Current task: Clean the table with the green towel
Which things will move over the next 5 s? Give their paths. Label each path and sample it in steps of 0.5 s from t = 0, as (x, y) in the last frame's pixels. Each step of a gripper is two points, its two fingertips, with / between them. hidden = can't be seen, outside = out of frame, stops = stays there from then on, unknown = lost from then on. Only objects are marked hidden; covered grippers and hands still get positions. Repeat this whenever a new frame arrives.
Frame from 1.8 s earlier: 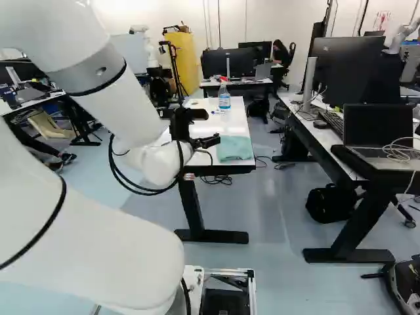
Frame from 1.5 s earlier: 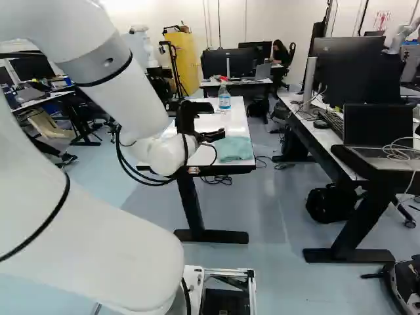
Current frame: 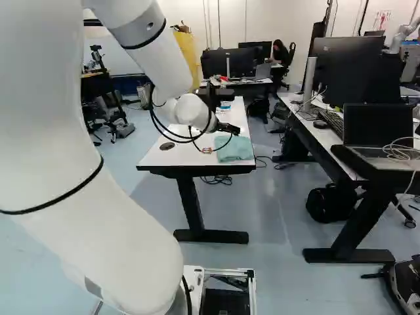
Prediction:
green towel: (234, 148) (234, 148) (234, 148) (234, 148) (234, 148) (234, 148) (234, 147) (234, 146) (233, 144) (230, 138) (225, 134)
robot's right gripper: (212, 133)/(238, 135) (214, 137)/(240, 140) (216, 145)/(241, 149) (220, 141)/(245, 144) (221, 142)/(245, 146) (222, 145)/(244, 148) (230, 148)/(236, 149) (231, 145)/(235, 146) (231, 139)/(235, 139) (231, 132)/(235, 133) (224, 127)/(229, 128)

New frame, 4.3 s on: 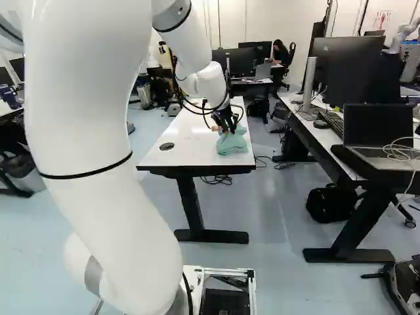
green towel: (232, 141) (228, 135) (220, 133) (212, 131) (203, 129) (200, 131) (201, 136) (203, 140) stops
robot's right gripper: (231, 135)/(235, 135) (228, 128)/(232, 128) (219, 126)/(223, 126) (210, 124)/(214, 124) (201, 123)/(205, 123) (199, 125)/(203, 125) (200, 131)/(203, 131) (200, 137)/(204, 136) (200, 138)/(204, 138) stops

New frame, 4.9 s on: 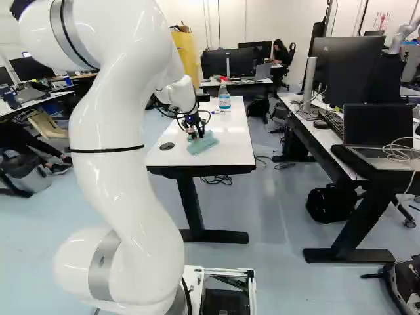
green towel: (201, 142) (201, 139) (201, 135) (199, 132) (193, 130) (187, 131) (184, 135) (184, 138) (190, 140) (198, 141) (205, 141)
robot's right gripper: (200, 141)/(204, 141) (199, 138)/(203, 138) (199, 134)/(203, 134) (197, 130)/(201, 130) (191, 129)/(195, 128) (184, 130)/(188, 130) (181, 134)/(185, 133) (181, 137)/(185, 137) (187, 140)/(191, 139) (196, 140)/(199, 140) (204, 139)/(208, 139)

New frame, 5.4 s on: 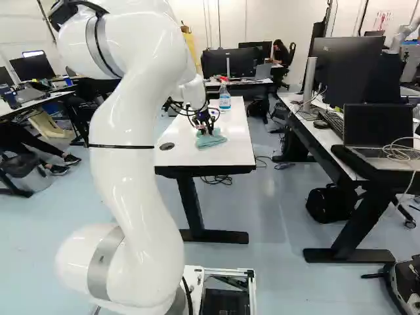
green towel: (211, 138) (209, 135) (204, 132) (198, 131) (191, 132) (188, 135) (190, 139) (192, 142) (197, 144) (203, 145) (208, 146)
robot's right gripper: (209, 137)/(213, 137) (207, 133)/(211, 133) (203, 130)/(206, 130) (196, 129)/(199, 129) (188, 131)/(192, 131) (186, 135)/(189, 134) (187, 139)/(191, 138) (188, 138)/(192, 138) (193, 135)/(197, 135) (201, 138)/(205, 138) (205, 140)/(209, 140)

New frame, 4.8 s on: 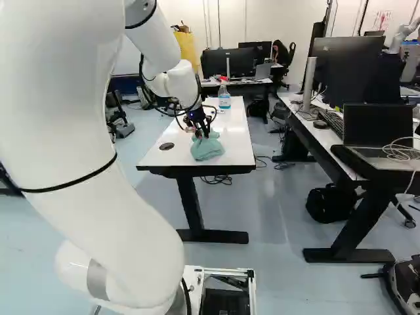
green towel: (207, 146) (211, 146) (215, 145) (219, 146) (221, 148) (224, 150) stops
robot's right gripper: (205, 140)/(209, 140) (205, 140)/(209, 140) (210, 139)/(214, 139) (220, 139)/(225, 139) (222, 138)/(232, 139) (212, 134)/(238, 137) (201, 132)/(228, 133) (191, 132)/(217, 133) (183, 133)/(209, 132) stops

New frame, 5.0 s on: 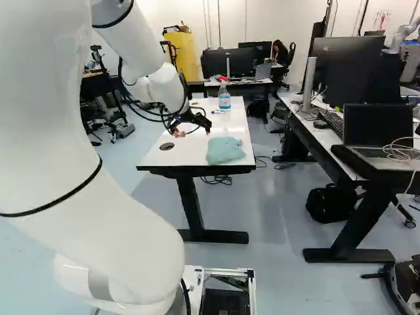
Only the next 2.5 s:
robot's right gripper: (183, 135)/(210, 135) (183, 138)/(210, 137) (183, 141)/(210, 141) (182, 145)/(210, 145) (181, 148)/(209, 148) (180, 150)/(209, 150)

